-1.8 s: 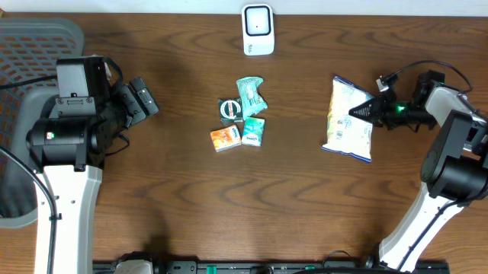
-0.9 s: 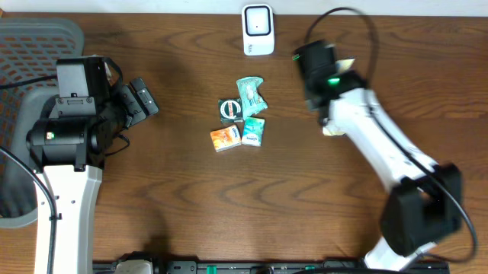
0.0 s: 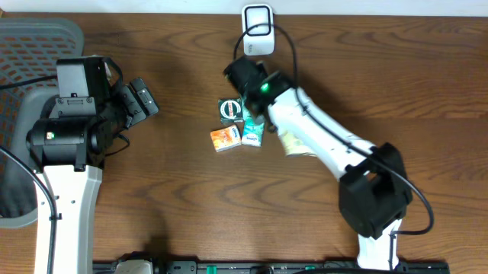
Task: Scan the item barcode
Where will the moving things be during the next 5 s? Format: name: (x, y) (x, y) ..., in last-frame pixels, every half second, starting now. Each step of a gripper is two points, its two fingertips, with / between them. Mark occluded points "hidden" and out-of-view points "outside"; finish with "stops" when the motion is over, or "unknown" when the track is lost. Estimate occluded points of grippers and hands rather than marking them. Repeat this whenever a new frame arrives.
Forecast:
yellow snack bag: (294, 126) (294, 126) (291, 130) (278, 94) (265, 59) (252, 23) (285, 19) (379, 29) hidden (450, 70) (450, 70)
right gripper: (281, 108)/(287, 120) (296, 93)/(302, 103) (287, 129)/(292, 135) (278, 89)/(281, 94) (268, 49)/(271, 53) (258, 9)/(260, 12) (294, 14)/(295, 17) (387, 33)/(389, 40) (384, 54)/(386, 72) (296, 64)/(306, 77) (258, 88)/(266, 99)

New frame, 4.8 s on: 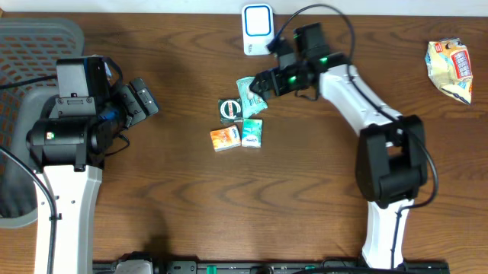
mint green wipes packet: (251, 96) (269, 99) (287, 102) hidden hidden hidden hidden (290, 109) (304, 119) (303, 122) (294, 116)
right gripper: (250, 86)/(259, 98) (269, 92)/(276, 101) (288, 98)/(292, 103) (288, 106)/(291, 110) (282, 116)/(286, 119) (282, 112)/(286, 114) (283, 107)/(285, 110) (291, 106)/(294, 109) (311, 107)/(317, 114) (309, 110)/(314, 117) (296, 110)/(298, 112)

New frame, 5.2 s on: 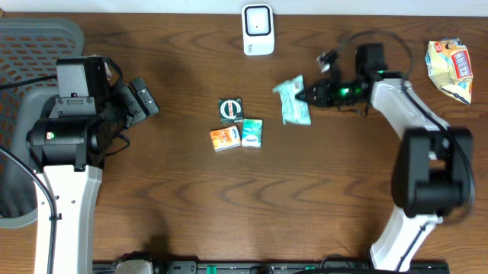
mint green wipes packet: (293, 100) (274, 70) (267, 62) (290, 72) (324, 105) (317, 116) (307, 120) (308, 124) (300, 100) (279, 33) (264, 22)
right gripper: (295, 96)/(297, 98) (277, 68)/(279, 71) (270, 60)/(272, 62) (294, 71)/(296, 74) (321, 106)/(324, 108) (308, 120)/(312, 125) (295, 125)/(301, 131) (300, 126)/(305, 131) (295, 101)/(299, 104) (276, 35)/(278, 38) (262, 22)/(263, 25)

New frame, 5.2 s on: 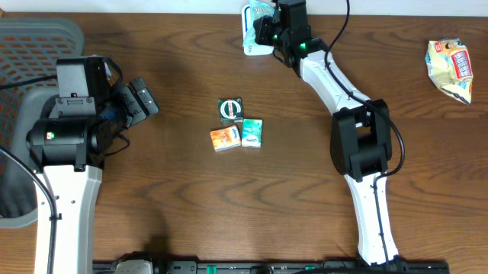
mint green wipes packet: (258, 23) (290, 26) (369, 49) (420, 72) stops
right gripper: (256, 23)/(258, 26) (285, 24)/(287, 27) (359, 45)/(362, 49) (382, 62)/(387, 69) (305, 89)/(317, 92) (264, 117)/(278, 116) (254, 126)/(266, 124) (252, 128)/(264, 127) (256, 125)/(270, 126) (241, 135)/(256, 133) (251, 134)/(267, 132)

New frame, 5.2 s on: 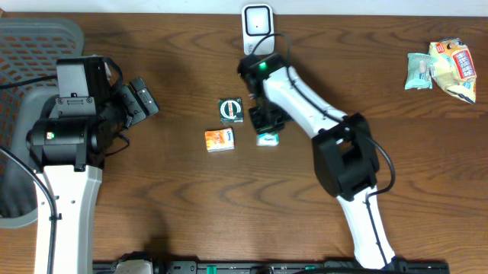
teal tissue pack: (267, 132) (271, 130) (271, 130) (275, 130) (255, 115) (267, 131) (274, 129) (272, 129) (271, 130) (274, 112) (277, 94)
right gripper: (258, 133)/(274, 131) (265, 119)/(283, 119) (247, 137)/(265, 131) (252, 142)/(270, 135) (253, 116)/(258, 116) (270, 131)/(273, 133) (291, 122)/(300, 128) (280, 124)/(289, 128) (269, 127)/(278, 128) (273, 109)/(279, 111) (277, 92)/(280, 94)

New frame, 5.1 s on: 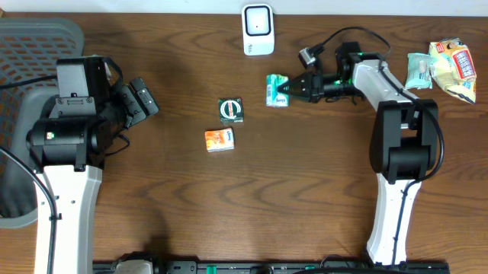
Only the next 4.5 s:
teal tissue pack: (278, 91) (292, 72) (298, 75) (303, 85) (303, 84) (296, 85) (281, 88) (274, 49) hidden hidden
right gripper: (278, 88)/(280, 91) (293, 70)/(294, 72) (298, 72)/(300, 74) (303, 82)/(305, 84) (303, 81)/(305, 83) (297, 82)/(299, 84) (281, 84)/(284, 87) (271, 46)/(275, 50) (264, 19)/(268, 23) (259, 22)/(262, 26)

